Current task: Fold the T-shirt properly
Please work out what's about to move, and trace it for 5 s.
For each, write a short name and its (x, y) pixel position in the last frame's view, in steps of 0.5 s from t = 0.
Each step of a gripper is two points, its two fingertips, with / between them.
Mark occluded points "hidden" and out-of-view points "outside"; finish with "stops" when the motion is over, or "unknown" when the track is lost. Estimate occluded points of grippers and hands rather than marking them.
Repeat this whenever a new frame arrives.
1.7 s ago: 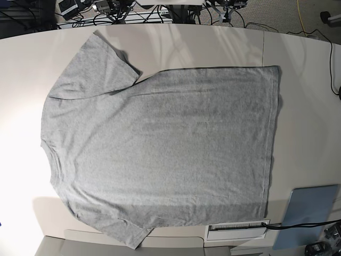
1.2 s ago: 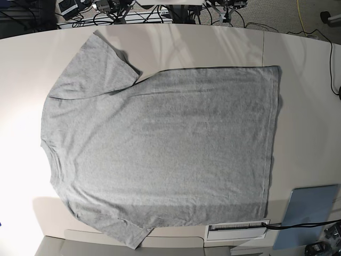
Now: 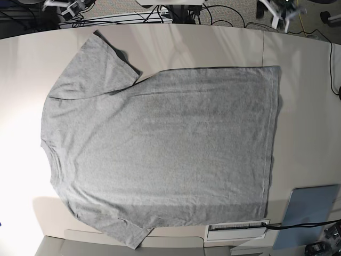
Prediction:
robot's left gripper: (271, 25)/(258, 21) (274, 78)/(261, 76) (278, 80)/(267, 73) (269, 68)/(264, 56) (275, 88)/(270, 76) (269, 75)/(269, 74) (269, 74)/(268, 73) (269, 74)/(268, 73) (261, 76)/(261, 74) stops
robot's right gripper: outside (63, 22)/(56, 26) (62, 21)/(54, 25) (59, 30)/(52, 34) (58, 26)/(50, 31) (51, 31)/(44, 36) (47, 52)/(43, 60) (64, 54)/(62, 64) (60, 54)/(57, 69) (71, 66)/(71, 80) (83, 68)/(82, 78)

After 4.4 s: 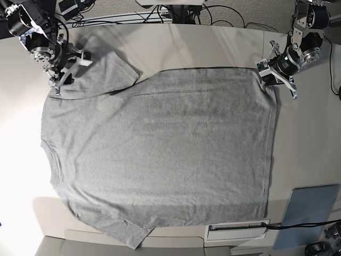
grey T-shirt: (156, 144) (156, 145) (156, 145) (157, 132) (158, 120) (158, 111) (159, 124) (160, 132) (162, 136) (163, 140) (163, 140)
robot's left gripper: (261, 76)/(261, 74) (261, 76)/(261, 74) (262, 76)/(261, 75) (268, 60)/(267, 59) (283, 50)/(282, 49) (285, 45)/(284, 44) (286, 76)/(286, 74) (288, 92)/(287, 91) (286, 98)/(285, 97) (292, 103)/(290, 102) (296, 108)/(284, 98)
robot's right gripper: (69, 63)/(69, 77) (80, 66)/(79, 77) (79, 75)/(78, 77) (65, 62)/(65, 63) (70, 37)/(70, 39) (65, 43)/(64, 44) (66, 82)/(66, 83) (81, 107)/(81, 108) (85, 121)/(84, 122) (79, 128)/(79, 129) (83, 123)/(79, 131)

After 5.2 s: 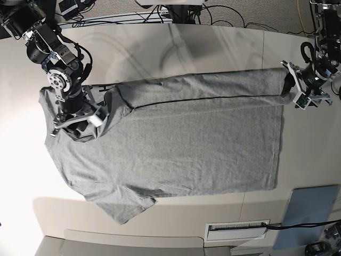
grey T-shirt: (163, 140) (163, 140) (163, 140) (160, 122) (155, 103) (153, 98) stops
robot's left gripper: (295, 108)/(282, 98) (269, 99)/(269, 99) (259, 92)/(259, 92) (262, 64)/(261, 64) (259, 38)/(258, 38) (265, 68)/(254, 63) (290, 139)/(274, 140) (281, 154)/(266, 156) (277, 159)/(262, 161) (265, 157)/(251, 158) (261, 155)/(247, 156)
robot's right gripper: (79, 126)/(73, 133) (59, 116)/(58, 116) (68, 100)/(68, 100) (64, 72)/(63, 72) (54, 43)/(54, 43) (35, 83)/(34, 83) (42, 113)/(28, 116) (45, 106)/(32, 110) (64, 110)/(51, 113) (68, 107)/(55, 111) (68, 106)/(55, 110)

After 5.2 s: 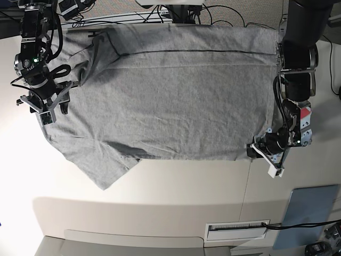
grey T-shirt: (153, 98) (154, 98) (156, 98) (157, 98) (157, 98) (157, 98) (154, 98) (154, 98) (153, 98) (152, 94) (151, 83)
robot's left gripper: (255, 154)/(248, 155) (250, 152)/(249, 152) (250, 152)/(249, 152) (250, 152)/(249, 152) (250, 151)/(249, 151) (250, 151)/(249, 151) (250, 149)/(249, 149) (250, 149)/(250, 149) (249, 150)/(248, 150) (259, 155)/(258, 155) (265, 132)/(264, 132)
robot's right gripper: (68, 106)/(55, 110) (64, 143)/(51, 146) (78, 168)/(67, 171) (70, 153)/(60, 156) (72, 145)/(66, 146) (69, 145)/(69, 145) (62, 150)/(52, 155) (60, 138)/(50, 142) (61, 139)/(60, 139) (45, 143)/(45, 143) (32, 116)/(32, 116)

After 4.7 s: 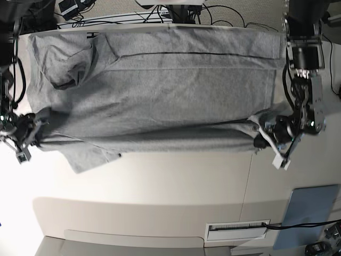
grey T-shirt: (151, 92) (151, 76) (152, 72) (152, 68) (153, 66) (153, 64) stops
robot's left gripper: (258, 147)/(257, 147) (267, 116)/(266, 116) (268, 98)/(267, 98) (272, 102)/(271, 102) (270, 83)/(269, 82) (272, 81)/(271, 81) (286, 82)/(271, 75) (289, 86)/(273, 78) (280, 97)/(265, 89) stops
robot's right gripper: (38, 139)/(37, 139) (32, 102)/(31, 102) (34, 78)/(33, 78) (33, 76)/(33, 76) (33, 69)/(32, 69) (33, 64)/(32, 64) (36, 63)/(26, 67) (41, 88)/(30, 89) (55, 107)/(46, 107) (77, 109)/(68, 110) (75, 103)/(74, 103)

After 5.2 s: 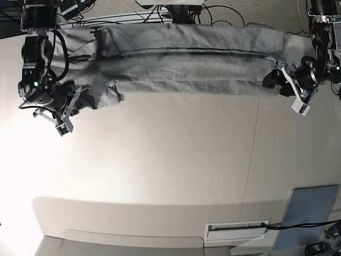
grey T-shirt: (155, 62) (156, 61) (156, 61) (156, 61) (156, 61) (156, 61) (156, 61) (156, 61) (161, 61) (168, 62) (173, 62)
robot's left gripper: (279, 94)/(264, 87) (278, 94)/(263, 86) (278, 94)/(263, 86) (278, 93)/(263, 86) (277, 90)/(262, 83) (295, 79)/(280, 75) (285, 73)/(272, 73) (275, 69)/(265, 69) (271, 70)/(269, 70) (291, 78)/(289, 78) (214, 75)/(211, 74)
robot's right gripper: (78, 106)/(76, 107) (92, 59)/(91, 59) (99, 51)/(98, 51) (104, 45)/(102, 48) (107, 45)/(97, 56) (99, 72)/(87, 82) (99, 72)/(87, 81) (99, 72)/(87, 81) (99, 72)/(87, 81) (85, 81)/(72, 89) (62, 90)/(49, 96)

